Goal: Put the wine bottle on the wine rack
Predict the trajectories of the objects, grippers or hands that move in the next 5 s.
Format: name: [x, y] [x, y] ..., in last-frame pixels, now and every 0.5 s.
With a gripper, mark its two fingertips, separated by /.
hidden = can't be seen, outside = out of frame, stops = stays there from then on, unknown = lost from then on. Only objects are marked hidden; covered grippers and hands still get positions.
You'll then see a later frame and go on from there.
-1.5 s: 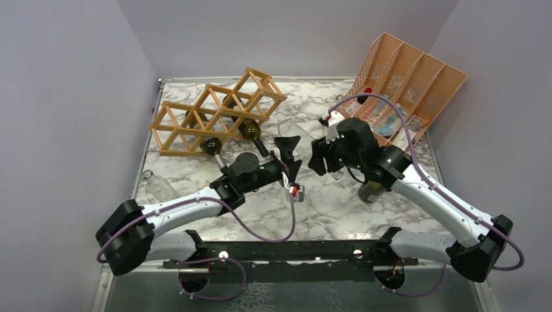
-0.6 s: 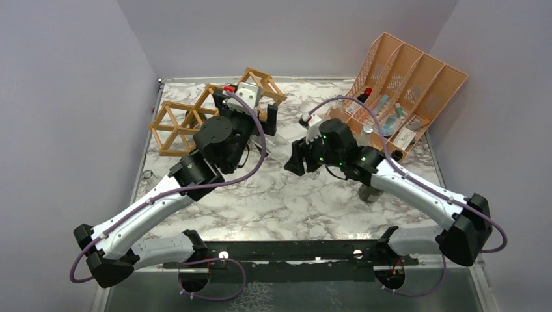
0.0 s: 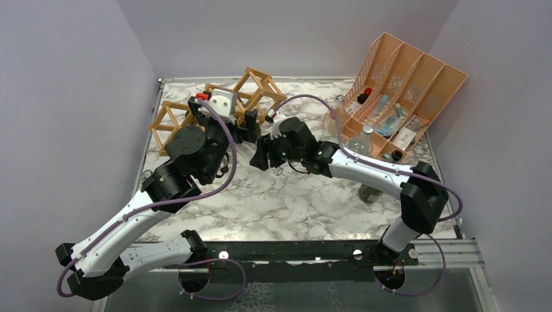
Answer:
clear glass bottle: [248, 148] [242, 143] [235, 138] [229, 133] stops
robot's left gripper: [221, 99]/[255, 109] [218, 100]/[252, 110] [216, 99]/[251, 108] [217, 100]/[251, 110] [217, 100]/[251, 110] [203, 82]/[240, 91] [191, 78]/[230, 86] stops
robot's right gripper: [252, 161]/[263, 156] [243, 151]/[255, 147] [230, 139]/[242, 137] [221, 131]/[234, 131] [217, 131]/[236, 129] [226, 129]/[246, 125] [193, 158]/[204, 143] [164, 181]/[171, 160] [150, 191]/[156, 168] [147, 188]/[152, 169] [148, 180]/[151, 172]

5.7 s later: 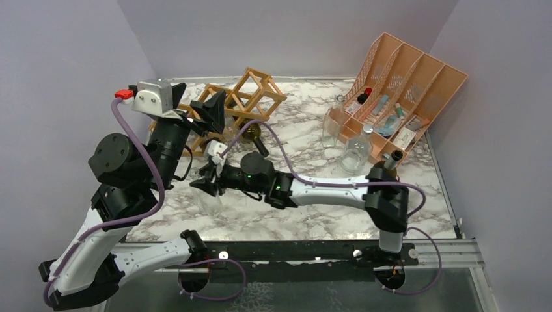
clear glass bottle: [207, 197] [253, 190] [290, 177] [309, 168] [307, 169] [304, 170] [304, 165] [306, 151] [295, 144] [292, 145] [294, 151]
robot's left gripper: [188, 82]/[225, 90] [207, 102]/[242, 111] [241, 134]/[269, 147] [282, 156]/[298, 179] [298, 161]/[310, 186] [303, 166]/[309, 183] [301, 154]/[305, 172] [301, 137]/[302, 150] [295, 133]/[294, 143] [292, 135]/[290, 145] [292, 139]/[292, 150]
robot's right gripper: [190, 182]/[194, 174] [243, 174]/[248, 167] [290, 152]/[298, 148] [308, 145]/[317, 142] [309, 149]/[317, 145] [311, 156]/[318, 150] [316, 162]/[334, 146] [315, 171]/[336, 156] [300, 173]/[324, 158] [296, 173]/[319, 159] [295, 169]/[309, 159]

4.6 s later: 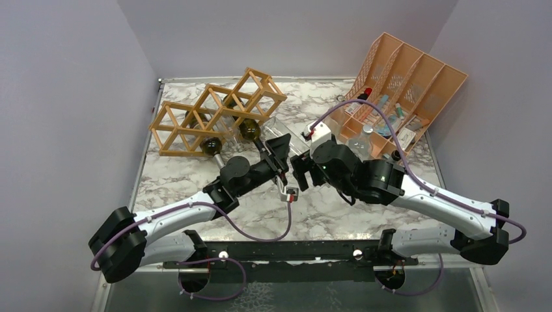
clear glass bottle: [292, 146] [295, 152] [298, 148] [306, 135] [292, 130] [277, 125] [276, 122] [275, 117] [269, 109] [258, 101] [256, 97]
robot's left gripper: [291, 136]/[290, 146] [292, 140]/[292, 150] [289, 132]/[291, 150] [251, 109]/[274, 130] [216, 98]/[251, 107] [213, 107]/[248, 115] [216, 107]/[250, 116] [216, 103]/[251, 111] [217, 100]/[252, 108] stops
robot's right gripper: [295, 172]/[317, 158] [295, 169]/[309, 159] [299, 163]/[314, 154] [305, 149]/[321, 143] [286, 151]/[299, 145] [274, 145]/[287, 139] [274, 140]/[287, 135] [274, 136]/[287, 131] [268, 125]/[279, 119] [259, 116]/[270, 110] [257, 114]/[268, 108]

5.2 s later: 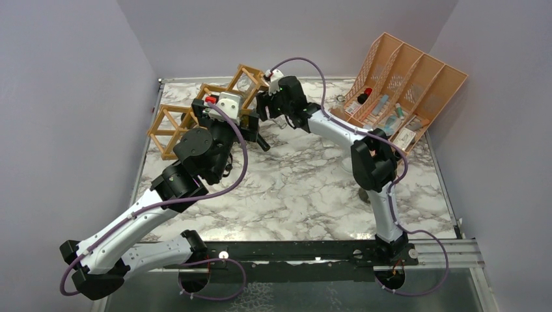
clear glass bottle: [333, 123] [333, 123] [333, 123] [333, 123] [333, 123] [333, 123] [333, 123] [333, 123] [329, 127] [321, 140] [316, 145]
robot's left gripper: [220, 100]/[254, 109] [220, 100]/[254, 109] [218, 100]/[252, 109] [216, 100]/[251, 109] [217, 100]/[251, 109] [212, 100]/[247, 109] [220, 111]/[253, 122] [232, 116]/[263, 127] [250, 124]/[278, 137] [285, 144]/[305, 162] [297, 148]/[314, 168]
robot's right gripper: [255, 112]/[269, 105] [258, 107]/[276, 97] [269, 124]/[283, 116] [273, 119]/[277, 115] [270, 119]/[285, 109] [292, 104]/[311, 95] [331, 109]/[355, 107] [331, 105]/[346, 104] [329, 107]/[337, 105] [326, 118]/[333, 116] [321, 128]/[326, 125]

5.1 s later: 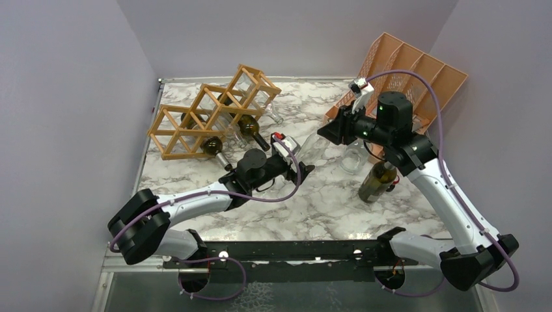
clear glass bottle: [314, 147] [315, 146] [316, 146] [313, 143] [310, 139] [314, 134] [318, 129] [301, 139] [274, 156] [247, 174] [215, 170]
robot's left gripper: [297, 146]/[314, 166] [300, 147]/[315, 166] [302, 144]/[310, 158] [307, 134]/[308, 149] [311, 131]/[310, 144] [311, 132]/[309, 145] [310, 123]/[310, 145] [279, 99]/[302, 121] [247, 76]/[282, 89] [244, 86]/[278, 98] [215, 92]/[251, 101]
robot's right gripper: [320, 130]/[325, 127] [320, 133]/[325, 130] [323, 138]/[338, 129] [328, 144]/[343, 132] [323, 159]/[336, 148] [322, 160]/[332, 152] [325, 152]/[337, 145] [325, 150]/[337, 145] [298, 165]/[308, 158] [254, 189]/[263, 180] [216, 185]/[228, 177]

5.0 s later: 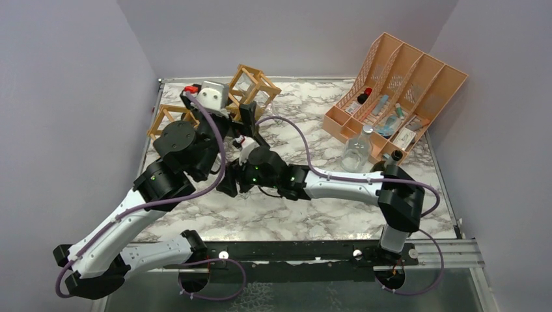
clear glass bottle: [216, 171] [201, 155] hidden hidden hidden hidden [182, 140] stops
robot's left gripper: [218, 92]/[254, 101] [198, 95]/[235, 102] [197, 95]/[234, 103] [197, 96]/[234, 104] [197, 97]/[234, 105] [193, 94]/[231, 102] [182, 90]/[221, 97] [198, 106]/[234, 114] [221, 122]/[253, 131] [237, 124]/[266, 135] [243, 126]/[272, 137]
robot's right gripper: [218, 186]/[229, 178] [208, 174]/[221, 168] [191, 162]/[205, 159] [182, 157]/[196, 153] [180, 156]/[196, 152] [178, 153]/[200, 147] [205, 146]/[229, 138] [279, 121]/[306, 116] [346, 108]/[377, 110] [384, 126]/[413, 136] [386, 143]/[401, 151]

